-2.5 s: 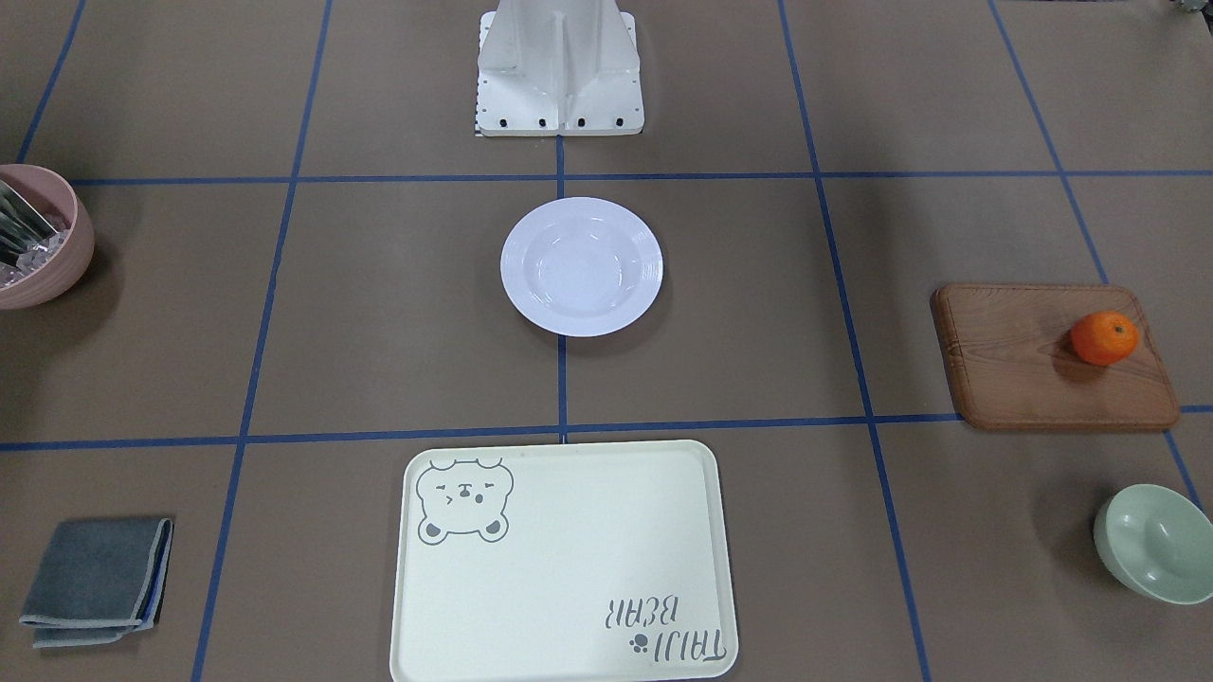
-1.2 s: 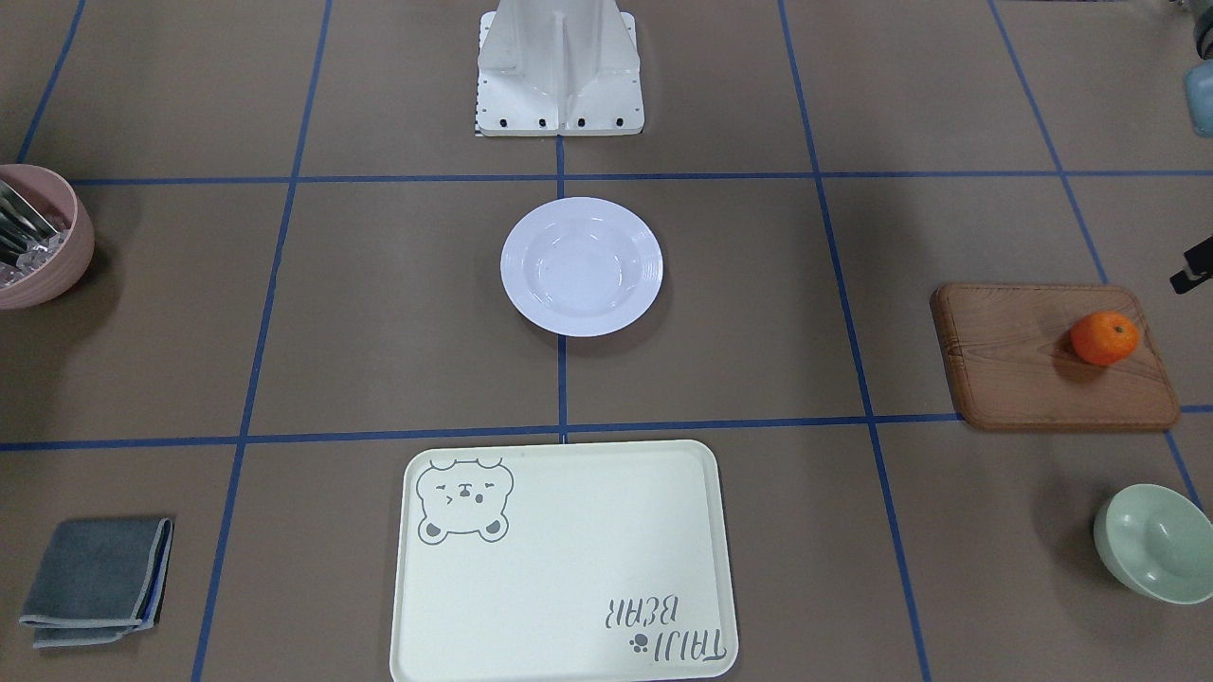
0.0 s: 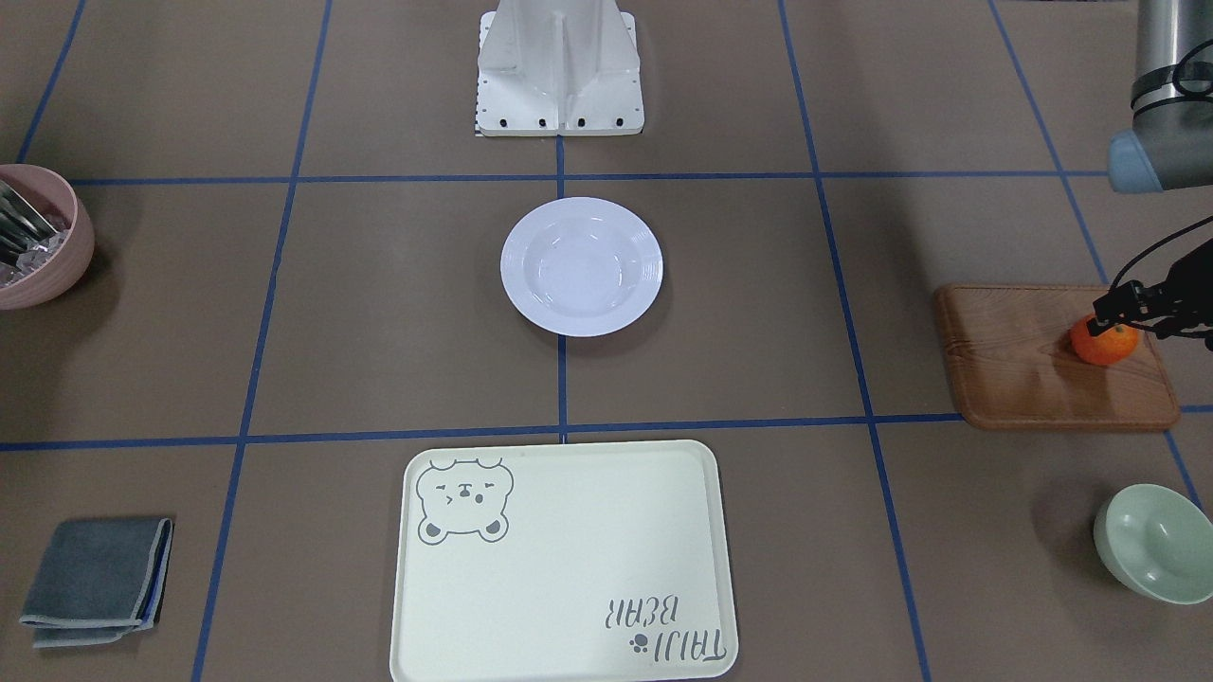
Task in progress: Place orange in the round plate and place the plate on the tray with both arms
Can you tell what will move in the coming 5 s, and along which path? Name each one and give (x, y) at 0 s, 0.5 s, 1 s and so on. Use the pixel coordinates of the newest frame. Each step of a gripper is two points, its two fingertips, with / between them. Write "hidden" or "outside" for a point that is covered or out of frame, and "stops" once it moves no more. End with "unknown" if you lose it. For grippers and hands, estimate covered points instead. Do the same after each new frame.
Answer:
orange: (1105, 339) (1102, 339) (1100, 339) (989, 328) (826, 311) (672, 294) (638, 278) (604, 261) (583, 254) (578, 260) (576, 261)
robot's left gripper: (1156, 333)/(1093, 330) (1141, 332)/(1080, 329) (1128, 332)/(1070, 328) (1108, 341)/(1060, 337) (966, 351)/(917, 353) (685, 279)/(637, 287) (613, 240)/(568, 247) (609, 242)/(565, 249) (604, 247)/(560, 254) (614, 253)/(554, 261) (692, 297)/(626, 298)
robot's right gripper: outside outside outside outside outside outside outside outside outside outside (8, 299)/outside

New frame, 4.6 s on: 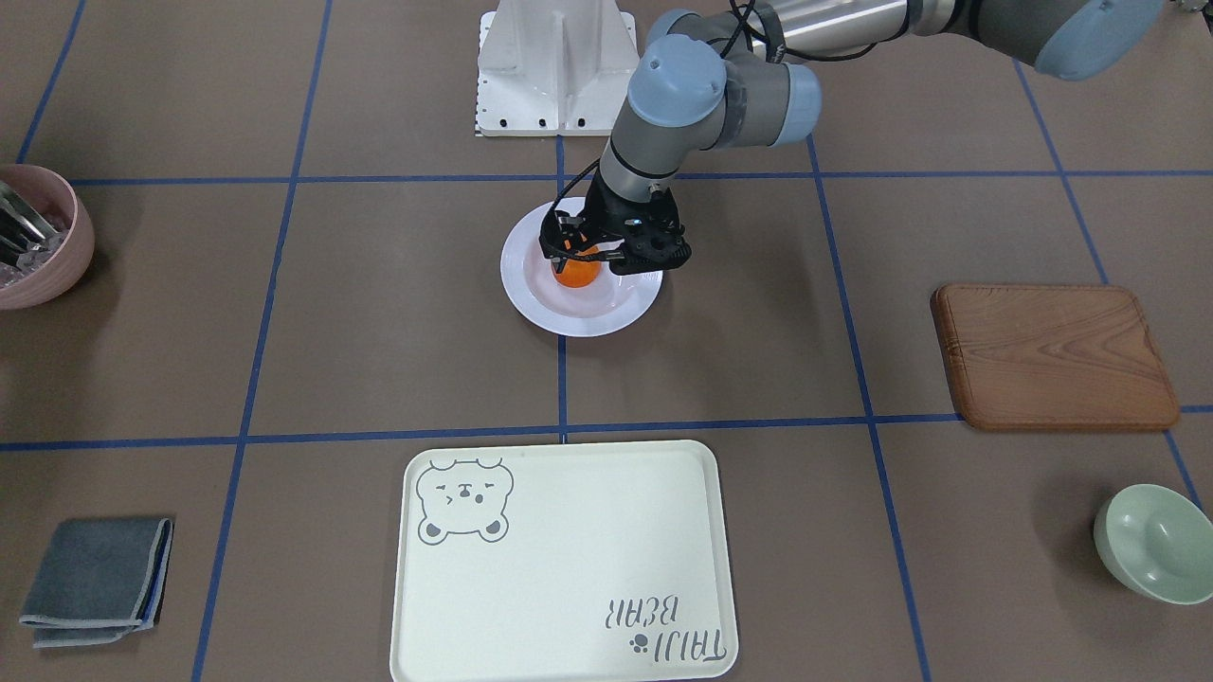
robot's left gripper: (623, 262)/(562, 269) (733, 318)/(665, 319) (889, 375)/(819, 387) (986, 382)/(911, 388) (1016, 377)/(942, 382) (1034, 385)/(961, 393) (1040, 389)/(966, 396) stops
robot's right gripper: outside (68, 313)/outside (280, 344)/(224, 351) (423, 319)/(377, 329) (483, 291)/(445, 306) (509, 279)/(475, 294) (516, 275)/(482, 288) (527, 270)/(493, 283) (541, 264)/(506, 277) (552, 258)/(518, 272) (560, 262)/(526, 275)

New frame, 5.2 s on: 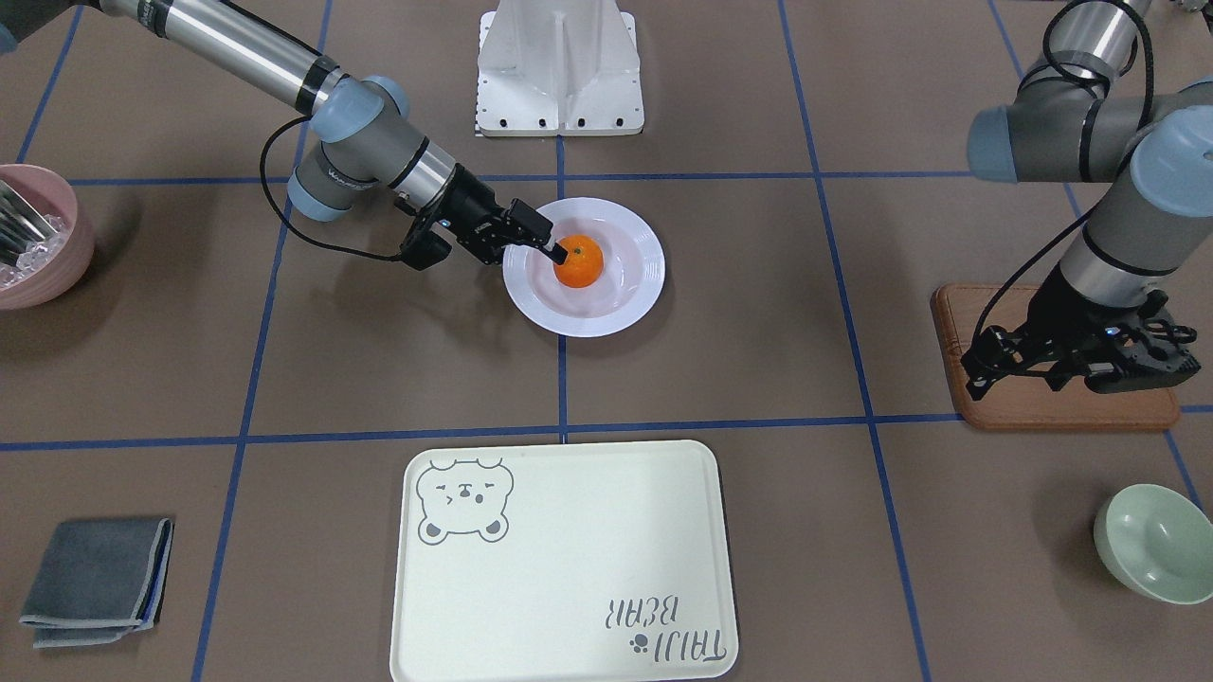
orange: (578, 261) (604, 280) (629, 299) (649, 328) (620, 447) (590, 566) (580, 591) stops
round white plate: (584, 267) (603, 276) (622, 284) (636, 303) (609, 420) (582, 537) (573, 562) stops
robot's left gripper: (1048, 386)/(975, 393) (1049, 383)/(977, 392) (1050, 383)/(977, 391) (1053, 379)/(981, 388) (1053, 379)/(981, 387) (1052, 380)/(981, 389) (1051, 381)/(980, 390) (1054, 380)/(983, 389) (1085, 378)/(1012, 386) (1206, 335)/(1131, 334) outside
robot's right gripper: (564, 262)/(529, 275) (571, 264)/(545, 274) (575, 266)/(572, 267) (580, 290)/(577, 291) (564, 417)/(561, 418) (532, 516)/(529, 514) (518, 521)/(495, 511) (414, 464)/(350, 447) (115, 403)/(28, 407) outside outside

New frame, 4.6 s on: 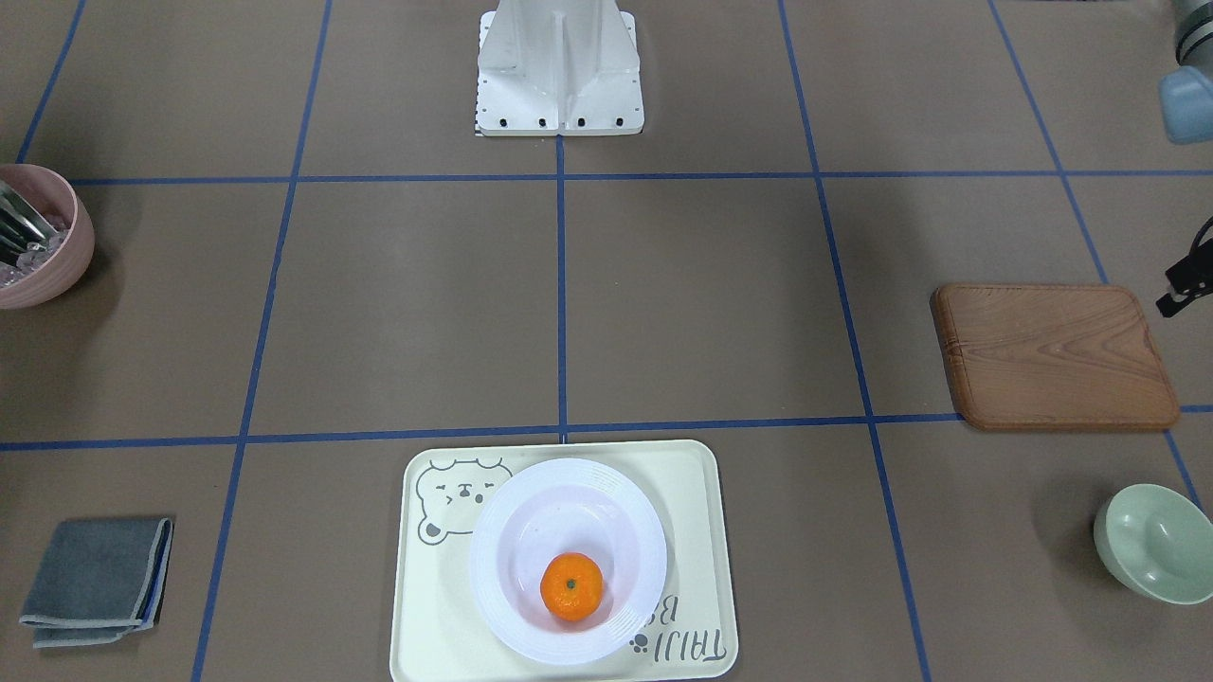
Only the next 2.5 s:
robot's left gripper: outside/(1167, 309) outside outside outside outside outside

